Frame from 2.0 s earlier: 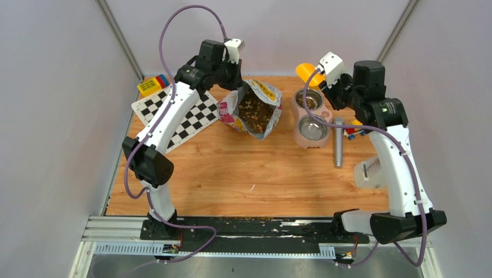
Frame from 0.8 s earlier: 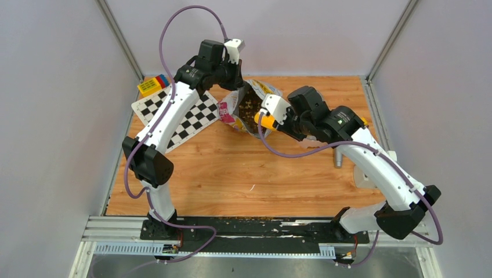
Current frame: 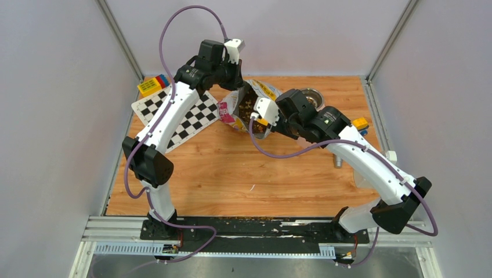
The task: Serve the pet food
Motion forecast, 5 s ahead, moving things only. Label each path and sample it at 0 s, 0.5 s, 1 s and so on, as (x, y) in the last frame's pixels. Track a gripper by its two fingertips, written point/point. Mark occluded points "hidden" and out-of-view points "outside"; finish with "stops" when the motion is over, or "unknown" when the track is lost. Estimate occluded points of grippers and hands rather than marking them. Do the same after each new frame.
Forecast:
yellow plastic scoop: (266, 123) (265, 121) hidden hidden hidden (252, 121) (254, 114) (258, 116) (264, 126) stops
robot's left gripper: (244, 84)/(244, 84) (243, 84)/(243, 84) (243, 84)/(243, 84) (245, 87)/(245, 87) (249, 90)/(249, 90) (250, 92)/(250, 92) (250, 92)/(250, 92) (251, 94)/(251, 94) (252, 98)/(252, 98) (257, 102)/(257, 102) (259, 109)/(259, 109)
robot's right gripper: (287, 128)/(290, 122) (289, 125)/(291, 119) (289, 122)/(291, 116) (286, 122)/(288, 116) (282, 125)/(284, 119) (271, 134)/(274, 128) (265, 123)/(269, 118) (269, 127)/(273, 122) (269, 135)/(274, 133) stops

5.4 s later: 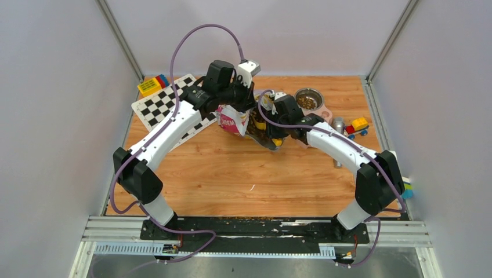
yellow plastic scoop: (265, 130) (268, 126) (268, 123) (266, 119) (261, 121) (258, 121) (256, 123) (258, 128) (257, 129) (254, 127) (252, 125)
robot's left gripper: (256, 105)/(256, 105) (251, 99)/(251, 99) (248, 97)/(248, 97) (247, 96)/(247, 96) (242, 96)/(242, 96) stops
robot's right gripper: (267, 134)/(272, 133) (268, 128)/(273, 126) (274, 127)/(279, 125) (275, 129)/(279, 126) (274, 141)/(278, 137) (269, 135)/(273, 131) (268, 140)/(272, 136) (272, 145)/(275, 140) (268, 147)/(272, 142) (264, 142)/(267, 137) (265, 141)/(268, 136)

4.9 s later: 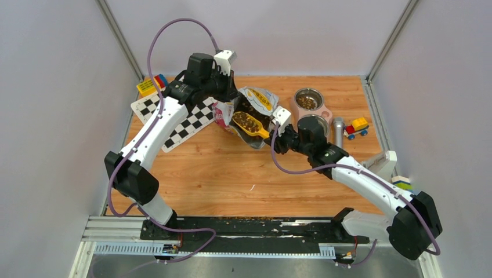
yellow plastic scoop: (252, 125) (258, 127) (270, 117) (290, 107) (303, 114) (315, 121) (317, 130) (320, 135) stops
robot's right gripper: (264, 141)/(267, 136) (273, 143)/(276, 138) (284, 137)/(289, 132) (301, 126)/(306, 122) (317, 127)/(323, 124) (324, 139)/(329, 136) (329, 149)/(333, 146) (332, 147)/(336, 143) (338, 145)/(342, 140) (341, 146)/(344, 141) (343, 144)/(346, 139)

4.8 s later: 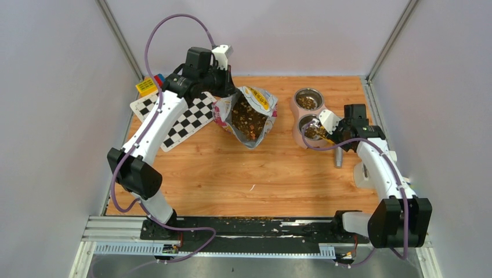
robot's right gripper: (342, 144)/(346, 139) (344, 144)/(347, 139) (346, 143)/(349, 138) (343, 140)/(346, 135) (339, 135)/(341, 130) (338, 130)/(339, 124) (336, 126)/(337, 120) (331, 126)/(332, 120) (329, 129)/(331, 123) (327, 129)/(329, 123) (324, 127)/(327, 122)

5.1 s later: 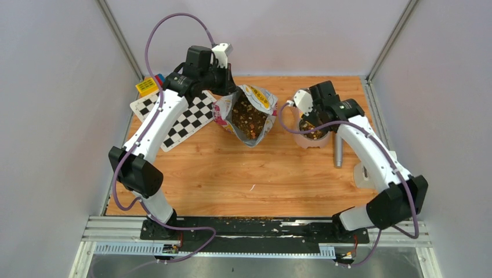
yellow plastic scoop: hidden hidden (266, 135) (262, 136) (260, 128) (260, 131) (258, 130) (256, 124) (256, 118) (254, 115) (254, 121)
robot's left gripper: (237, 89)/(237, 89) (238, 90)/(238, 90) (239, 89)/(239, 89) (240, 89)/(240, 89) (242, 93)/(242, 93) (246, 101)/(246, 101) (248, 105)/(248, 105) (246, 104)/(246, 104) (243, 100)/(243, 100) (239, 97)/(239, 97) (237, 94)/(237, 94)
robot's right gripper: (324, 126)/(328, 121) (322, 116)/(328, 111) (296, 145)/(298, 139) (271, 149)/(274, 145) (268, 135)/(274, 132) (267, 138)/(272, 135) (265, 138)/(270, 136) (264, 134)/(269, 132) (261, 131)/(267, 128) (264, 126)/(269, 122) (267, 138)/(272, 134)

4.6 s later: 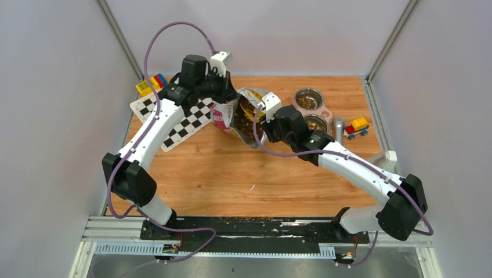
yellow plastic scoop: (254, 114) (254, 123) (253, 126) (253, 133) (258, 133) (278, 104) (312, 80) (313, 80) (318, 83) (316, 91) (316, 101)
robot's right gripper: (265, 128)/(270, 125) (267, 139)/(272, 135) (268, 144)/(272, 139) (271, 147)/(274, 141) (274, 151)/(277, 145) (291, 125)/(296, 120) (320, 100)/(325, 97) (319, 99)/(325, 97) (322, 100)/(328, 98) (322, 103)/(328, 102) (323, 110)/(328, 107)

